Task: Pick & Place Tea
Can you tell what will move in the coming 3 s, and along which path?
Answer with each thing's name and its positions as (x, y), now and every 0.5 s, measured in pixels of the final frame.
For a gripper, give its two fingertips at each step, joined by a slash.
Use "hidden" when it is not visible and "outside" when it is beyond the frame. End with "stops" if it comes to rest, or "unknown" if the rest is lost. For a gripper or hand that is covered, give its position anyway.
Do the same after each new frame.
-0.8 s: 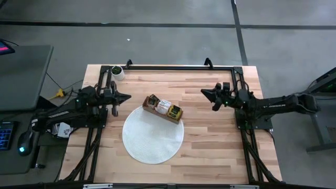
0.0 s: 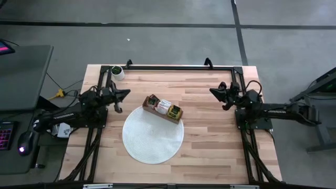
robot's right gripper: (209, 90)/(209, 89) (220, 86)/(220, 85) (223, 81)/(223, 81) (216, 87)/(216, 87) stops

